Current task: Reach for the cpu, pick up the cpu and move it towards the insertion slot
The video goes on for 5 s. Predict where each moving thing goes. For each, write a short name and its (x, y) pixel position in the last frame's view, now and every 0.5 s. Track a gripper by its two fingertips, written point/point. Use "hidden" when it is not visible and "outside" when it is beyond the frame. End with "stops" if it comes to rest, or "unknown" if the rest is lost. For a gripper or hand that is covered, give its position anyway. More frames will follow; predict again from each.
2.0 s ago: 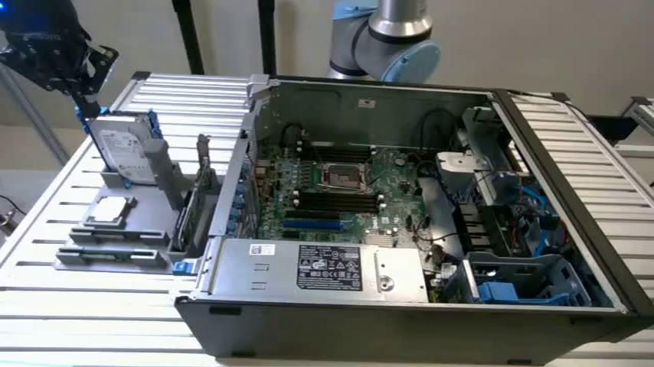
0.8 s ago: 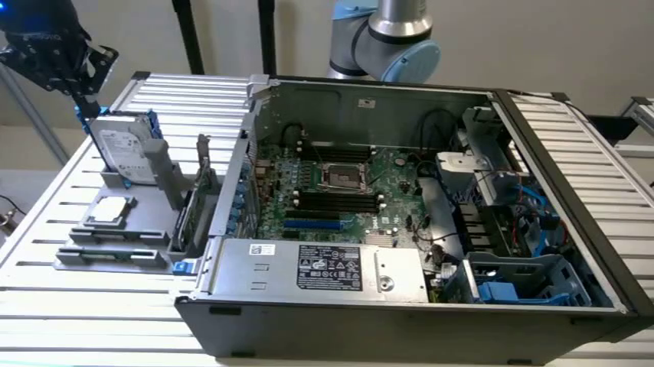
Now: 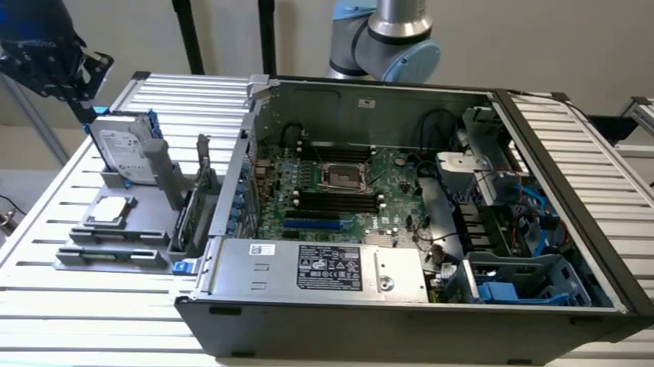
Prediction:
black robot gripper: (85, 123)/(93, 121) (78, 131)/(87, 127) (70, 136)/(80, 133) (64, 141)/(74, 138) (59, 145)/(68, 142) (54, 145)/(73, 143) (50, 145)/(78, 144) (45, 145)/(83, 145) (43, 147)/(87, 148) (46, 152)/(90, 153) (50, 157)/(93, 158)

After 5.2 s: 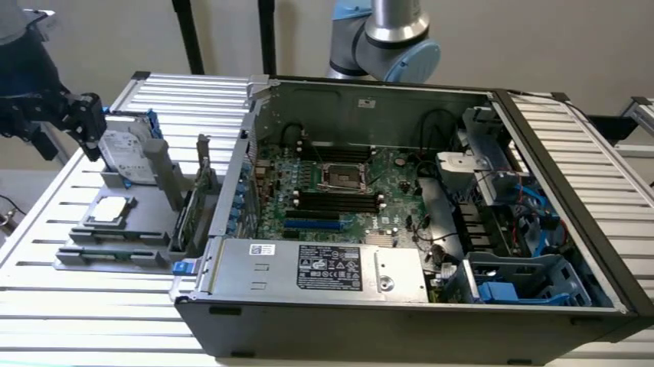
black robot gripper: (51, 159)/(94, 160) (54, 164)/(97, 165) (57, 169)/(99, 170) (60, 174)/(102, 175) (63, 179)/(105, 180) (66, 183)/(107, 184) (71, 187)/(110, 189) (74, 192)/(113, 193) (77, 196)/(116, 197) (80, 200)/(119, 201) (83, 203)/(121, 205)

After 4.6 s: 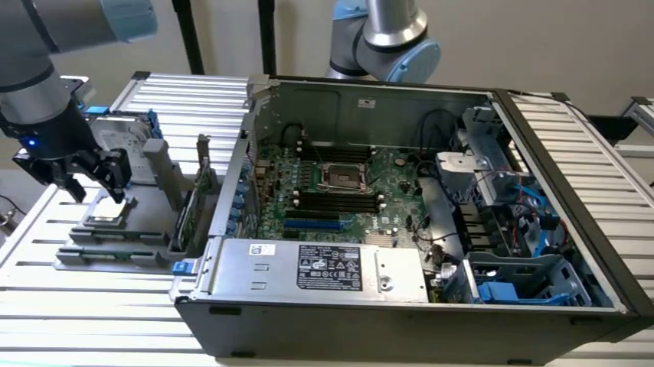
black robot gripper: (81, 201)/(119, 202) (84, 204)/(121, 205) (86, 206)/(123, 208) (88, 208)/(125, 210) stops

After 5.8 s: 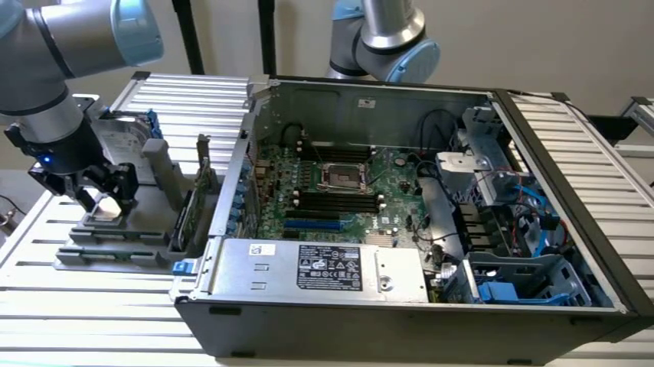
square silver CPU: (108, 209) (108, 209) (108, 209) (107, 209) (104, 205) (101, 200) (98, 196) (94, 186) (91, 176) (87, 166) (87, 154)
black robot gripper: (91, 211)/(127, 212) (92, 211)/(126, 212) (93, 212)/(125, 213) (94, 212)/(125, 213) (91, 208)/(122, 209) (89, 204)/(119, 205) (86, 200)/(116, 201) (81, 190)/(113, 191) (77, 179)/(110, 180) (72, 169)/(106, 170) (72, 157)/(107, 159)

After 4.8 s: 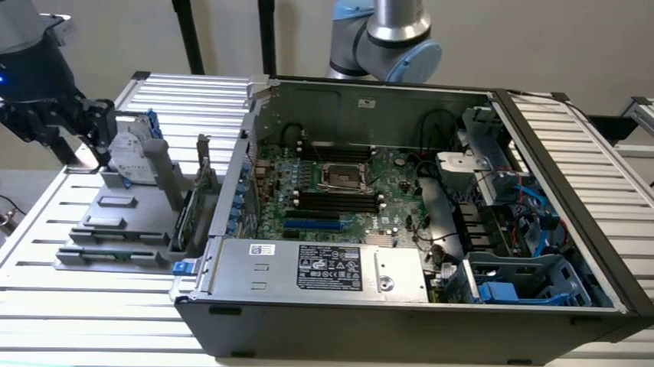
square silver CPU: (85, 160) (91, 147) (97, 136) (112, 130) (127, 125) (144, 123) (162, 121) (181, 118) (201, 117) (218, 116) (236, 115)
black robot gripper: (69, 163)/(104, 164) (76, 150)/(111, 152) (83, 139)/(119, 141) (96, 132)/(134, 134) (111, 127)/(150, 129) (128, 124)/(167, 126) (145, 122)/(184, 124) (164, 119)/(203, 122) (182, 118)/(221, 120) (200, 117)/(239, 120) (218, 117)/(256, 121)

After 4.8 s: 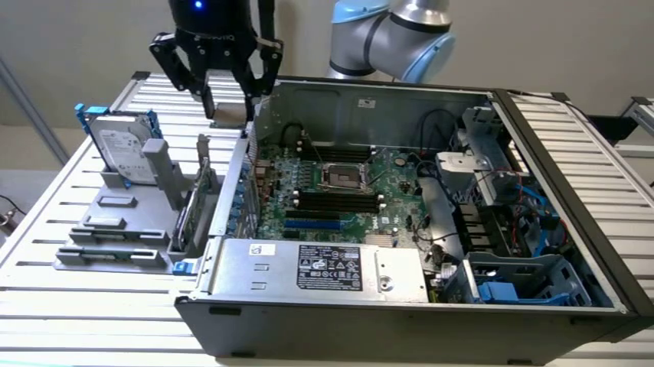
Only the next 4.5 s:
square silver CPU: (229, 115) (247, 115) (266, 116) (283, 118) (301, 120) (317, 121) (328, 119) (335, 116) (343, 113) (350, 109)
black robot gripper: (211, 117)/(249, 120) (228, 118)/(267, 121) (246, 119)/(285, 122) (264, 122)/(303, 124) (282, 123)/(320, 126) (300, 124)/(336, 126) (311, 123)/(346, 125) (318, 119)/(353, 122) (326, 116)/(360, 118) (333, 113)/(366, 115)

